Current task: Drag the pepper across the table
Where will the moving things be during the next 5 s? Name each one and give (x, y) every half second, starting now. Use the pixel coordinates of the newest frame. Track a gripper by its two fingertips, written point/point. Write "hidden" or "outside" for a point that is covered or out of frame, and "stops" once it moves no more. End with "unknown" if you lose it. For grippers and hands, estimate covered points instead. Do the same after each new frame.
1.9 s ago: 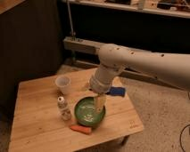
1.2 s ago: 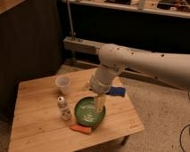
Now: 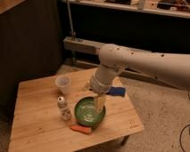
orange pepper: (81, 129) (81, 129) (81, 129) (81, 129) (81, 129) (81, 129) (81, 129) (81, 129) (80, 131) (83, 132) (82, 127)
green bowl: (90, 112) (90, 112) (90, 112) (90, 112) (90, 112) (90, 112) (90, 112) (90, 112) (90, 112) (89, 110) (87, 106)
robot's right gripper: (95, 112)/(82, 91) (95, 112)/(82, 91) (95, 112)/(82, 91) (102, 127)/(92, 104) (102, 149)/(92, 122) outside/(88, 138) outside/(91, 140) outside/(92, 133) outside/(92, 131) (98, 145)/(95, 125) (95, 140)/(92, 119)

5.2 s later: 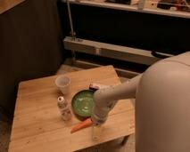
orange pepper: (82, 125) (82, 126) (82, 126) (81, 127) (80, 128) (80, 132) (81, 132) (80, 133) (74, 138) (71, 139) (68, 139)
robot's right gripper: (92, 138)/(89, 118) (92, 139)/(88, 118) (90, 142)/(86, 120) (88, 141)/(84, 119) (87, 140)/(83, 119) (86, 136)/(83, 121) (86, 132)/(85, 127) (85, 131)/(84, 126) (80, 134)/(79, 129) (77, 136)/(76, 131) (74, 137)/(73, 132)

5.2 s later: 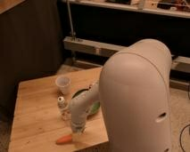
orange pepper: (67, 139) (65, 138) (63, 136) (61, 135) (57, 136) (54, 137) (50, 138) (48, 138) (46, 138) (43, 138) (40, 138)
robot's right gripper: (72, 136)/(72, 131) (70, 135)/(69, 130) (69, 134)/(68, 129) (67, 133)/(66, 128) (63, 132)/(62, 127) (59, 133)/(58, 129) (56, 134)/(55, 129) (54, 134)/(53, 129) (52, 134)/(50, 130) (49, 134)/(48, 130) (46, 135)/(45, 130)

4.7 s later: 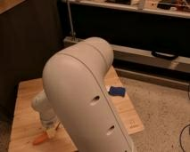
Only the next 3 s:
orange pepper: (42, 138) (39, 139) (38, 139) (36, 139) (34, 140) (30, 141) (28, 141)
robot's right gripper: (48, 135)/(47, 130) (45, 135)/(44, 130) (44, 134)/(42, 130) (42, 134)/(40, 130) (40, 134)/(38, 130) (36, 135)/(33, 131) (33, 136)/(31, 132)

